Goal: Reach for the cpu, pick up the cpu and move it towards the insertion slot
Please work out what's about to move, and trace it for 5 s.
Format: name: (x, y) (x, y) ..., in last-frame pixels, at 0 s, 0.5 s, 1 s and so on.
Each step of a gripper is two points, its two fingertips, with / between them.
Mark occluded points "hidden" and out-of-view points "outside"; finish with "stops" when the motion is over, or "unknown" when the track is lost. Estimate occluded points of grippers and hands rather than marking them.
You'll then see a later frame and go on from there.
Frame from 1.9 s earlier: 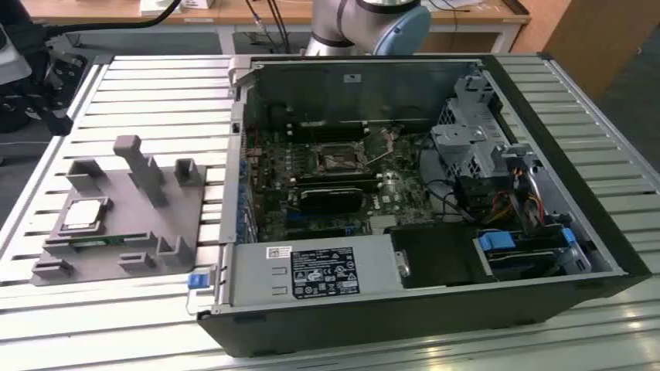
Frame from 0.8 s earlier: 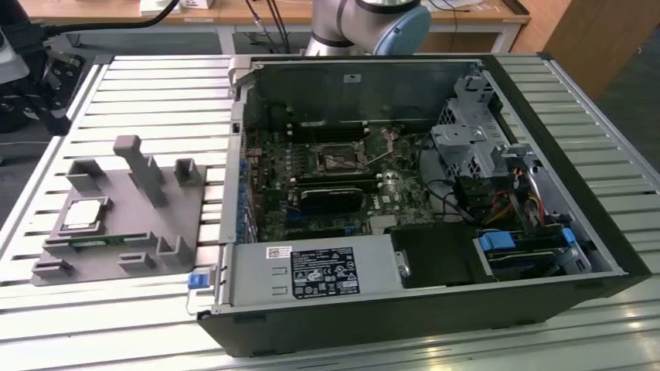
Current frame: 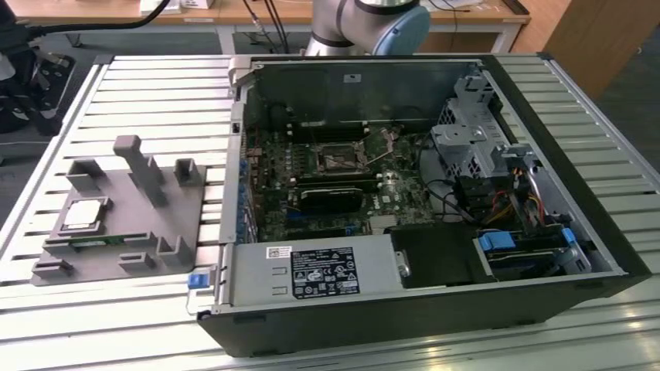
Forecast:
black robot gripper: (46, 135)/(55, 134) (40, 135)/(48, 134) (32, 135)/(40, 134) (24, 136)/(32, 135) (19, 139)/(38, 137) (12, 142)/(47, 140) (7, 146)/(56, 143) (9, 149)/(59, 146) (11, 152)/(61, 148) (14, 154)/(63, 151) (16, 156)/(64, 154)

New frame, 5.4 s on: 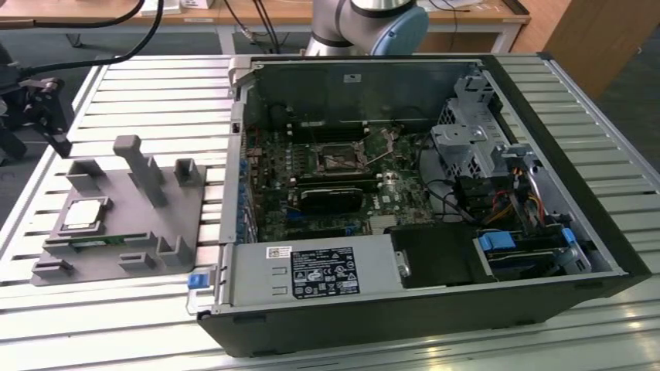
black robot gripper: (19, 158)/(65, 156) (20, 160)/(67, 158) (22, 162)/(69, 160) (24, 164)/(70, 162) (26, 167)/(73, 165) (28, 171)/(75, 168) (30, 174)/(77, 171) (33, 179)/(79, 175) (36, 184)/(81, 180) (39, 188)/(83, 184) (40, 192)/(86, 188)

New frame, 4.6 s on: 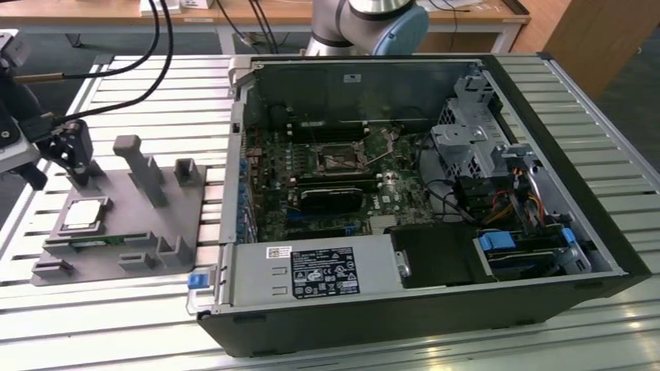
black robot gripper: (39, 189)/(84, 184) (39, 193)/(87, 188) (38, 196)/(91, 191) (39, 198)/(92, 193) (41, 201)/(94, 196) (42, 204)/(96, 198) (44, 206)/(97, 201) (45, 209)/(99, 204) (47, 212)/(100, 207) (49, 215)/(102, 209) (51, 217)/(103, 211)

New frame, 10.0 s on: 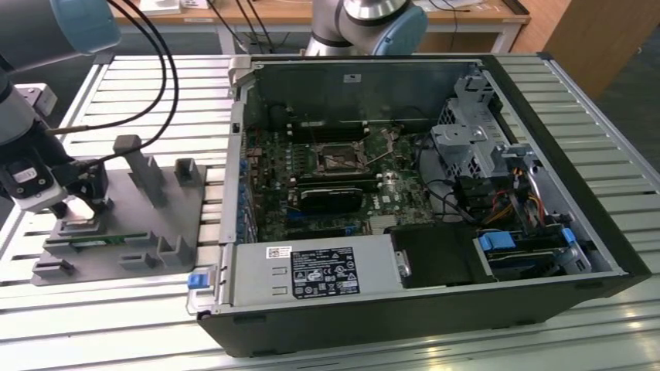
silver square CPU chip: (78, 208) (77, 207) (76, 206) (75, 205) (73, 203) (71, 200) (67, 197) (62, 192) (57, 188) (52, 183) (45, 178)
black robot gripper: (60, 215)/(99, 210) (59, 215)/(98, 209) (59, 214)/(97, 208) (57, 212)/(95, 207) (56, 210)/(94, 205) (53, 208)/(92, 203) (49, 205)/(89, 200) (43, 200)/(84, 196) (37, 195)/(79, 192) (31, 191)/(74, 187) (24, 185)/(68, 182)

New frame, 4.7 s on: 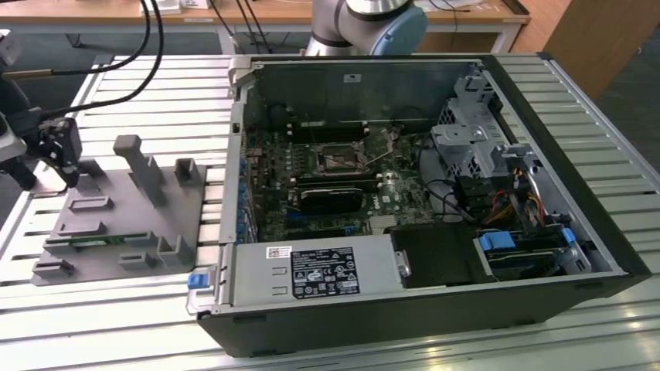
silver square CPU chip: (49, 181) (42, 176) (35, 171) (25, 164) (15, 157) (7, 148) (0, 138) hidden hidden hidden hidden
black robot gripper: (29, 189)/(72, 185) (20, 183)/(66, 180) (11, 177)/(60, 174) (2, 170)/(51, 167) (1, 162)/(42, 159) (0, 153)/(32, 150) (0, 144)/(22, 140) (0, 133)/(11, 128) outside outside outside

